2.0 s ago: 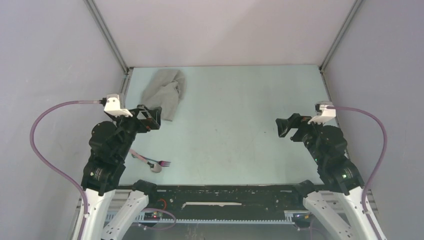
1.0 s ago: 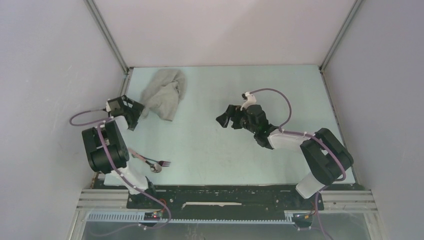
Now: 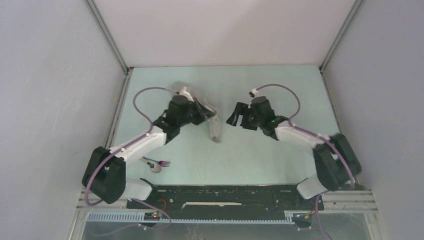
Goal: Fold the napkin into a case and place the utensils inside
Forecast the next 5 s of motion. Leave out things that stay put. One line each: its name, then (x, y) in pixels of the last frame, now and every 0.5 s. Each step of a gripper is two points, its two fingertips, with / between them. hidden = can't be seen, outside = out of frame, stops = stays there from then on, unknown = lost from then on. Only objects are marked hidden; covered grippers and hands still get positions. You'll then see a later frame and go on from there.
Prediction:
gray cloth napkin: (199, 109) (221, 131) (222, 135) (222, 135) (222, 135) (224, 134) (225, 134) (226, 135) (218, 132) (209, 128) (204, 118)
robot's left gripper: (214, 114)/(214, 114) (224, 148)/(235, 146) (195, 148)/(206, 143) (202, 135)/(209, 130) (205, 128)/(212, 120) (206, 128)/(216, 118) (212, 122)/(218, 116) (214, 127)/(219, 119) (210, 115)/(210, 115) (152, 72)/(152, 72) (207, 50)/(207, 50)
robot's right gripper: (227, 122)/(240, 125) (244, 145)/(258, 145) (245, 160)/(257, 158) (249, 169)/(261, 165) (256, 162)/(256, 162) (260, 151)/(260, 151) (261, 149)/(261, 149) (262, 146)/(262, 146) (261, 144)/(261, 144) (236, 140)/(236, 140) (279, 90)/(279, 90)

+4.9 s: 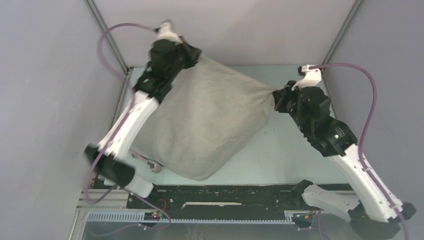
gray cloth napkin: (201, 117) (230, 119) (231, 119) (231, 120) stops
robot's left gripper: (197, 50)/(197, 50) (193, 74)/(206, 70) (184, 120)/(199, 113) (193, 145)/(205, 140) (192, 145)/(204, 140) (192, 145)/(204, 140) (184, 146)/(198, 140) (179, 146)/(194, 141) (177, 146)/(193, 142) (159, 151)/(174, 140) (156, 143)/(165, 134)
robot's right gripper: (275, 93)/(275, 93) (288, 98)/(301, 101) (268, 127)/(280, 134) (260, 150)/(270, 160) (252, 148)/(260, 156) (262, 155)/(271, 166) (258, 179)/(270, 188) (254, 174)/(261, 180) (254, 174)/(259, 179) (255, 175)/(255, 175) (256, 173)/(256, 173)

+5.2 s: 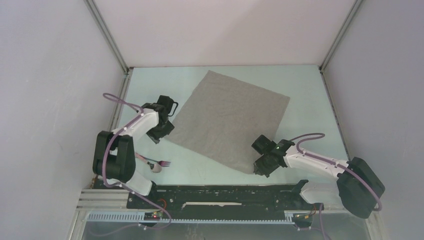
gray cloth napkin: (231, 123) (231, 122) (231, 121) (231, 121) (231, 121) (232, 120) (239, 117) (243, 107) stops
robot's left gripper: (157, 142)/(166, 134) (161, 141)/(170, 134) (162, 140)/(171, 133) (169, 135)/(170, 134) (168, 122)/(168, 122) (149, 77)/(149, 77) (190, 54)/(190, 54) (206, 62)/(206, 62) (198, 91)/(198, 91) (196, 105)/(196, 105) (194, 107)/(194, 107)
robot's right gripper: (256, 173)/(256, 173) (257, 173)/(257, 173) (258, 170)/(258, 170) (261, 169)/(261, 169) (266, 155)/(266, 155) (324, 111)/(324, 111) (306, 76)/(306, 76) (294, 79)/(294, 79) (285, 106)/(285, 106) (283, 122)/(283, 122) (285, 125)/(285, 125)

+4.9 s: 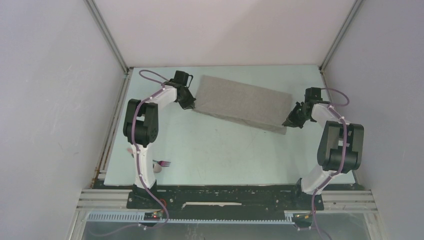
robot's left gripper: (194, 107)/(194, 107) (193, 107)/(193, 107) (193, 109)/(193, 109) (193, 109)/(193, 109) (193, 109)/(193, 109) (192, 109)/(192, 109) (192, 110)/(192, 110) (192, 110)/(192, 110) (194, 106)/(194, 106) (191, 108)/(194, 106) (192, 101)/(200, 95)

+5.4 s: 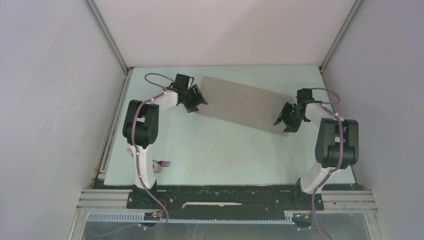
gray cloth napkin: (243, 106) (243, 106) (243, 106) (243, 106) (243, 106) (243, 106) (243, 106) (243, 106) (243, 106) (253, 111) (269, 118)
robot's left gripper: (198, 109)/(207, 103) (193, 103)/(202, 96) (219, 76)/(225, 67) (211, 76)/(213, 64) (208, 75)/(207, 63) (201, 75)/(207, 63) (207, 117)/(219, 109) (193, 133)/(207, 131) (190, 138)/(205, 136) stops
robot's right gripper: (275, 124)/(284, 130) (274, 115)/(285, 122) (269, 88)/(275, 99) (276, 84)/(280, 95) (283, 82)/(285, 95) (293, 94)/(303, 106) (288, 114)/(299, 120) (282, 114)/(293, 119) (287, 118)/(288, 119) (292, 125)/(292, 125) (318, 131)/(318, 131)

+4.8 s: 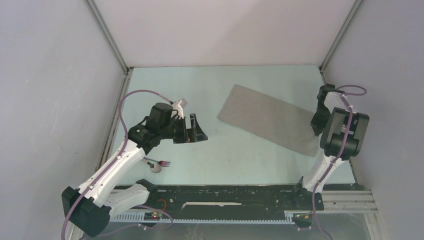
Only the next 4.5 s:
gray cloth napkin: (272, 120) (261, 115) (249, 111) (248, 111) (248, 110) (248, 110) (248, 110) (247, 109) stops
robot's right gripper: (317, 135)/(317, 135) (280, 114)/(280, 114) (238, 105)/(238, 105) (236, 101)/(236, 101) (233, 102)/(233, 102) (234, 91)/(249, 94) (240, 113)/(249, 123) (236, 108)/(243, 118) (233, 106)/(237, 114) (208, 93)/(217, 99)

